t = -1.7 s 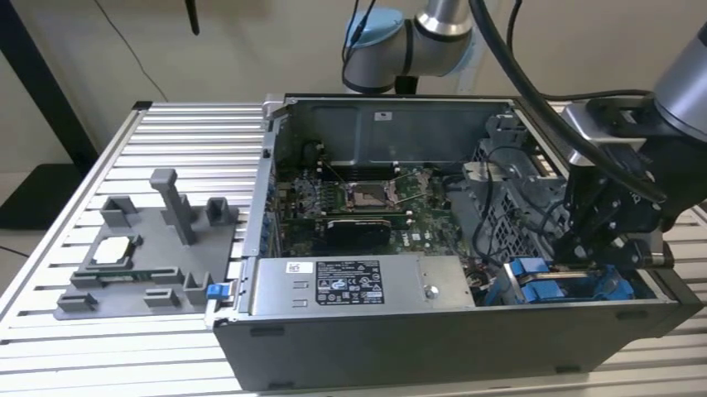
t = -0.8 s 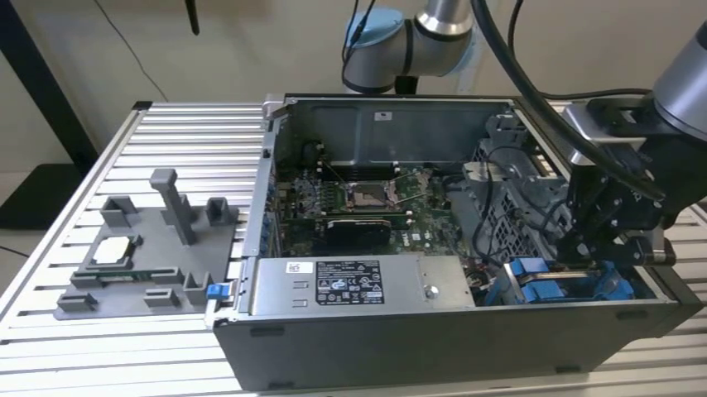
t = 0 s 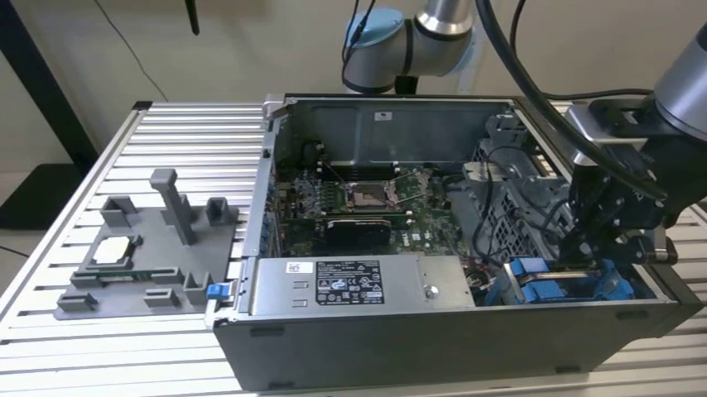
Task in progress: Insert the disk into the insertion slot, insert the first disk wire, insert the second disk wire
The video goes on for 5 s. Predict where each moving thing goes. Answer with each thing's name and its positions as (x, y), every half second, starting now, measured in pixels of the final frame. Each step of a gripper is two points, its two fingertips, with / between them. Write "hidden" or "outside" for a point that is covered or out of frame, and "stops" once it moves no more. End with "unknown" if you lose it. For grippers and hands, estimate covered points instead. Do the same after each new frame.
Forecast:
gripper: (570, 254)/(570, 254) (570, 253)/(570, 253) (570, 253)/(570, 253) (570, 254)/(570, 254) (569, 255)/(569, 255) (568, 257)/(568, 257) (575, 247)/(575, 247) (581, 239)/(581, 239) (592, 224)/(592, 224) (589, 194)/(610, 229) (573, 166)/(612, 233)

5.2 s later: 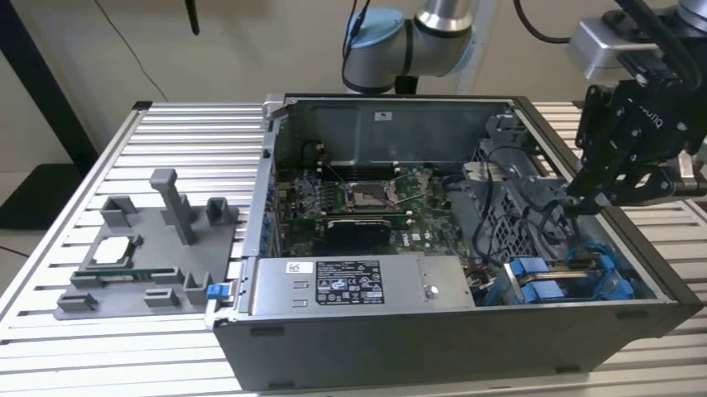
gripper: (569, 164)/(607, 230) (566, 166)/(603, 231) (577, 210)/(577, 210) (578, 211)/(578, 211) (579, 211)/(579, 211) (568, 173)/(605, 238) (567, 175)/(604, 240) (577, 214)/(577, 214) (577, 215)/(577, 215) (576, 218)/(576, 218) (573, 226)/(573, 226)

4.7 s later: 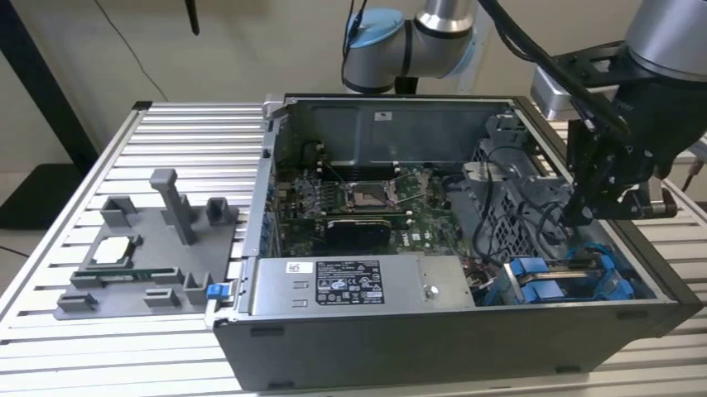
gripper: (575, 221)/(575, 221) (571, 229)/(571, 229) (567, 236)/(567, 236) (564, 242)/(564, 242) (566, 247)/(566, 247) (570, 249)/(570, 249) (570, 253)/(570, 253) (572, 254)/(572, 254) (573, 255)/(573, 255) (571, 257)/(571, 257) (568, 261)/(568, 261)

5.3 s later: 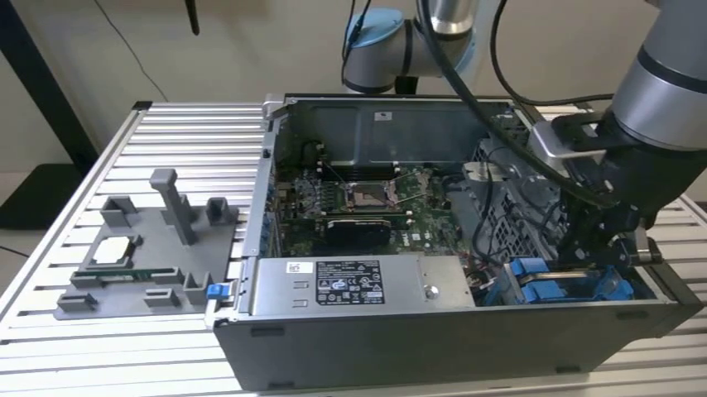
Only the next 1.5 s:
gripper: (556, 223)/(591, 291) (563, 213)/(600, 282) (572, 199)/(612, 268) (579, 187)/(622, 256)

